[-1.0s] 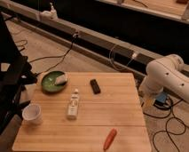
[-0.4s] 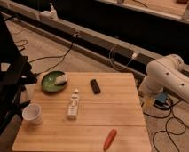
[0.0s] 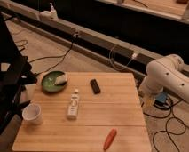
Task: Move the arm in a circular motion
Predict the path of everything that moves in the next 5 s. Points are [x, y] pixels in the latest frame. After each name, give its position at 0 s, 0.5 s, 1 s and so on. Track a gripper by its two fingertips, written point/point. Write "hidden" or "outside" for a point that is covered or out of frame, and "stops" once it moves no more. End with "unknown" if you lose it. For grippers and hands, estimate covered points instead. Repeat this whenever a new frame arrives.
robot's right gripper: [146, 108]/[142, 91] [146, 108]/[142, 91] [144, 102]/[143, 96] [138, 93]/[137, 91] [121, 87]/[120, 86] [100, 94]/[99, 92] [108, 108]/[108, 107] [134, 100]/[134, 99] [117, 88]/[117, 87] [100, 99]/[100, 98] [114, 112]/[113, 111]

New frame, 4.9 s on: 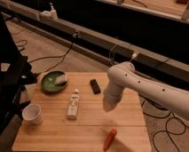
robot's right gripper: [108, 111]/[107, 110] [132, 103]/[132, 102] [118, 89]/[117, 88] [97, 97]/[96, 96] [107, 113]/[106, 112] [128, 105]/[128, 104] [110, 95]/[109, 94] [101, 104]/[100, 104] [117, 110]/[116, 109] [125, 97]/[124, 96] [106, 98]/[105, 97]

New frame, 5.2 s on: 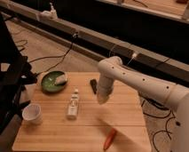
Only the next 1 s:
robot's right gripper: [101, 105]/[101, 104] [111, 116]/[110, 115] [126, 105]/[125, 104]

